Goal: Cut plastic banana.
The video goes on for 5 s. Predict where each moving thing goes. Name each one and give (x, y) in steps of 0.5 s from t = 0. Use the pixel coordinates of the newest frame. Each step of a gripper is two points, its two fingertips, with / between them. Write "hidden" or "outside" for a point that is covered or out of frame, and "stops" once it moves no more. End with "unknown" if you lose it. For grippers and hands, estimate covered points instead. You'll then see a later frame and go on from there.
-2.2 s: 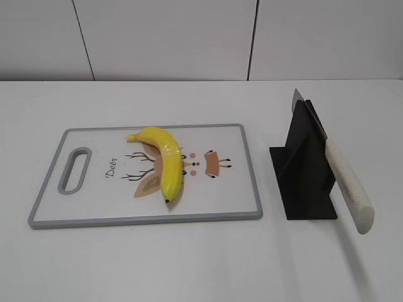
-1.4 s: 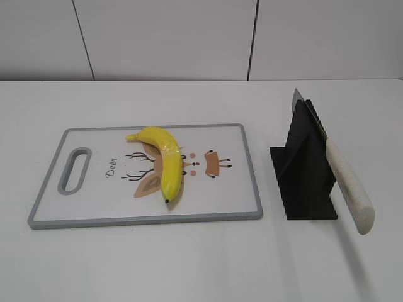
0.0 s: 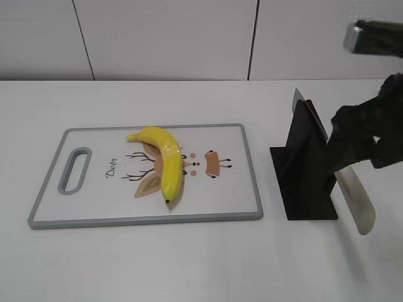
cleaver with white handle: (332, 157) (332, 158) (333, 158) (337, 151) (348, 127) (344, 85) (302, 72) (242, 84) (207, 86) (187, 83) (167, 80)
robot's left gripper: outside outside outside outside outside outside outside outside (56, 3)/(55, 38) (105, 65)/(101, 95) (102, 84)/(101, 86)
robot's right gripper: (327, 165)/(372, 162) (324, 200)/(360, 199) (335, 206)/(349, 206) (337, 200)/(351, 200) (358, 158)/(372, 159) (361, 127)/(375, 126) (335, 72)/(346, 65) (295, 108)/(299, 99) (248, 89)/(247, 80) (228, 90)/(226, 82) (220, 91)/(219, 83)

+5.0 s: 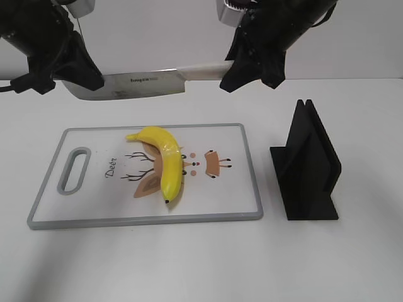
cleaver with white handle: (167, 80) (172, 85) (183, 108) (190, 132) (192, 106) (195, 79) (198, 82) (215, 54) (251, 18) (297, 81) (331, 86)
robot's left gripper: (102, 84)/(101, 86) (106, 90)/(106, 90) (127, 106)/(127, 106) (141, 152)/(141, 152) (135, 115)/(135, 116) (127, 92)/(127, 94) (128, 55)/(128, 90) (67, 8)/(93, 35) outside/(36, 86) outside outside
robot's right gripper: (220, 91)/(219, 83) (227, 94)/(226, 86) (243, 127)/(243, 120) (243, 157)/(242, 150) (242, 121)/(242, 114) (248, 96)/(247, 87) (251, 94)/(251, 87) (264, 74)/(265, 67) (275, 50)/(283, 46) (321, 118)/(331, 115) (347, 127)/(360, 126)

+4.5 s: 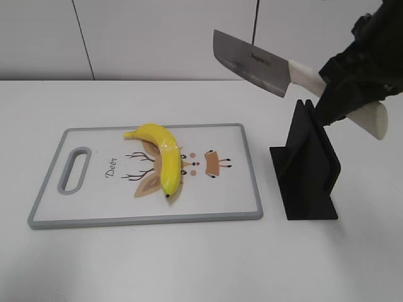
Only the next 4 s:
cleaver with white handle: (296, 81) (330, 86) (349, 106) (347, 124) (336, 141) (329, 149) stops
robot's right gripper: (319, 118)/(330, 114) (346, 128)/(359, 126) (359, 147)/(373, 147) (354, 163)/(367, 163) (340, 180)/(353, 181) (317, 183)/(360, 185) (349, 144)/(399, 135) outside outside

